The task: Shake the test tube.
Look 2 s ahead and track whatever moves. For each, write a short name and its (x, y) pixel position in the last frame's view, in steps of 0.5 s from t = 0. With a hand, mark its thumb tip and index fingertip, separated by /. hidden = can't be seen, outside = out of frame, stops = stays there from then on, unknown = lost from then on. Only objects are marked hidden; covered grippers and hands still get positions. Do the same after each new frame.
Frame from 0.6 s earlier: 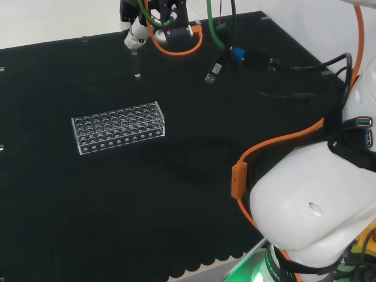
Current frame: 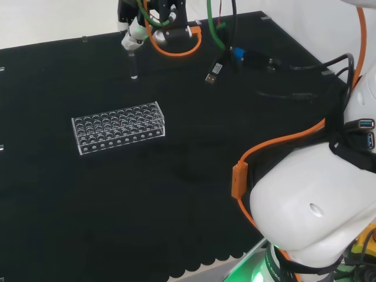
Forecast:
clear test tube: (132, 61) (83, 67) (122, 67) (120, 69) (109, 72)
five-fingered robot hand: (128, 46)/(130, 43) (80, 50)/(82, 46) (117, 51)/(119, 47) (115, 53)/(117, 50) (104, 56)/(106, 52)

